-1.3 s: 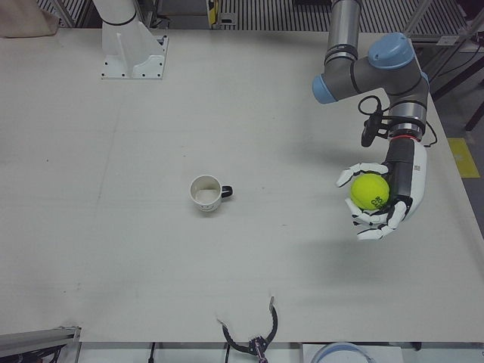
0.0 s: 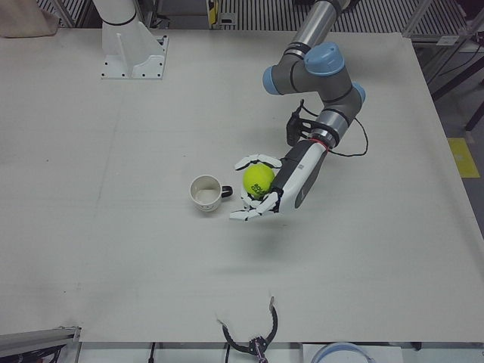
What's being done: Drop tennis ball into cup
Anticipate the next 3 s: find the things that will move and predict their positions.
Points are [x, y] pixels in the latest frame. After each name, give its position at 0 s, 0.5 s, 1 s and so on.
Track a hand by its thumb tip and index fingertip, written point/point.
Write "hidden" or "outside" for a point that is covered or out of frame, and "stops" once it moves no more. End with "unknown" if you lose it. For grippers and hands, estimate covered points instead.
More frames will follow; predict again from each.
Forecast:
yellow tennis ball: [259, 180] [240, 179] [221, 178] [208, 180] [206, 189] [206, 194] [208, 196]
white five-fingered robot hand: [236, 168]/[231, 216] [220, 166]/[212, 213] [203, 163]/[193, 209] [192, 162]/[181, 209] [193, 164]/[182, 215] [227, 169]/[224, 227] [296, 178]/[308, 244]

